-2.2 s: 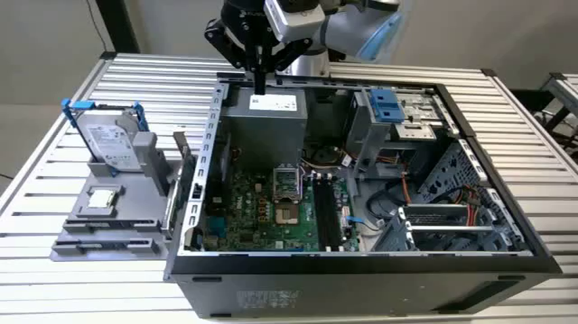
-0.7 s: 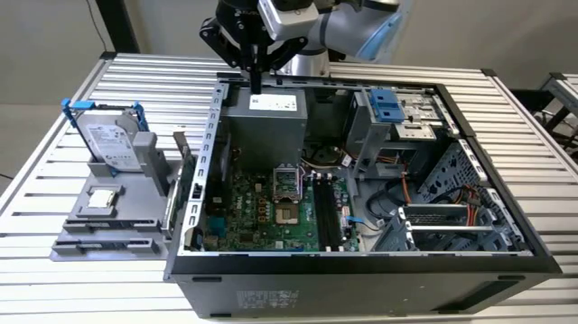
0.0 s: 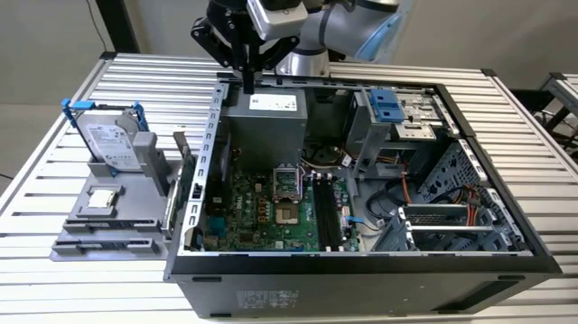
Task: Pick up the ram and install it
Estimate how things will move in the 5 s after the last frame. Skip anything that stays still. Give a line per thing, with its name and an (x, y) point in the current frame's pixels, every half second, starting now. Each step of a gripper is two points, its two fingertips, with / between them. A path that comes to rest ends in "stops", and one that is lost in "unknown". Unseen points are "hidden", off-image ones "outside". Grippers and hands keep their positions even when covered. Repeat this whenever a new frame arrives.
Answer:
gripper: (251, 90)/(251, 90) (247, 90)/(247, 90) (243, 90)/(243, 90) (238, 90)/(238, 90) (233, 90)/(233, 90) (228, 90)/(228, 90) (223, 89)/(223, 89) (218, 89)/(218, 89) (212, 89)/(212, 89) (205, 89)/(205, 89) (198, 89)/(198, 89)

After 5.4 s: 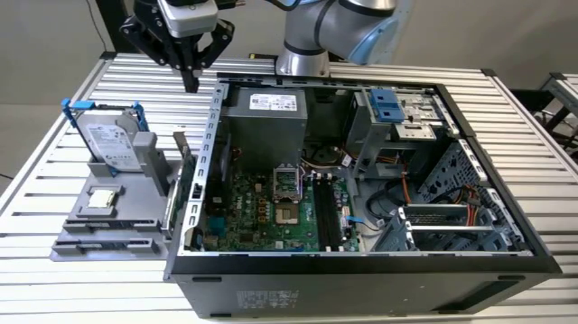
gripper: (195, 89)/(195, 89) (191, 88)/(191, 88) (184, 88)/(184, 88) (176, 88)/(176, 88) (169, 88)/(169, 88) (162, 87)/(162, 87) (156, 87)/(156, 87) (149, 87)/(149, 87) (142, 87)/(142, 87) (133, 86)/(133, 86) (125, 86)/(125, 86)

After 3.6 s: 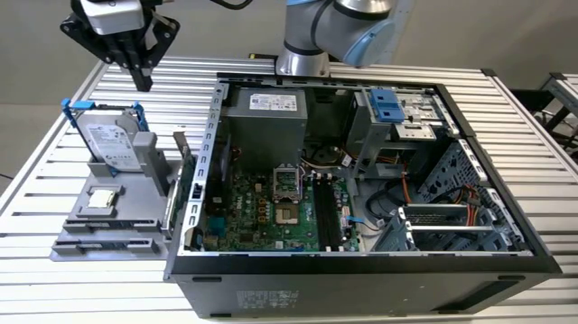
gripper: (147, 87)/(147, 87) (140, 87)/(140, 87) (131, 86)/(131, 86) (123, 86)/(123, 86) (115, 86)/(115, 86) (108, 86)/(108, 86) (101, 85)/(101, 85) (94, 85)/(94, 85) (88, 85)/(88, 85) (82, 85)/(82, 85) (79, 85)/(79, 85)

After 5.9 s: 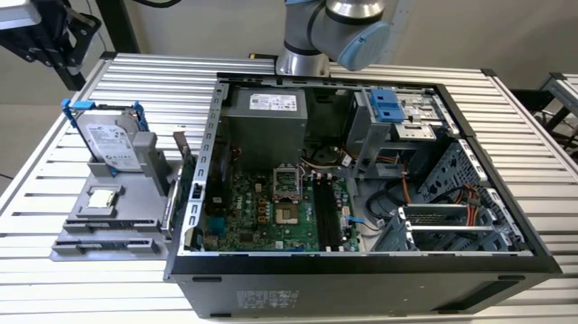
gripper: (79, 85)/(79, 85) (76, 90)/(76, 90) (73, 95)/(73, 95) (70, 98)/(70, 98) (70, 98)/(70, 98) (69, 99)/(69, 99) (69, 100)/(69, 100) (66, 103)/(66, 103) (64, 107)/(64, 107) (62, 110)/(62, 110) (60, 113)/(60, 113)

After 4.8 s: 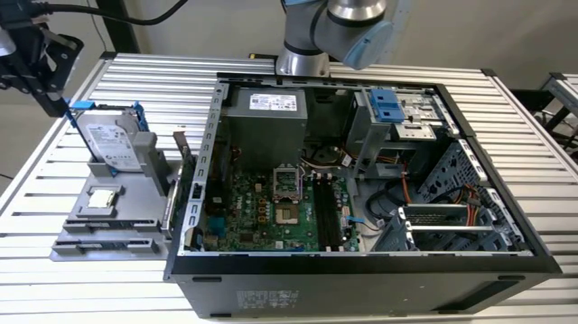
gripper: (61, 111)/(61, 111) (59, 115)/(59, 115) (56, 120)/(56, 120) (53, 124)/(53, 124) (50, 129)/(50, 129) (47, 132)/(47, 132) (45, 136)/(45, 136) stops

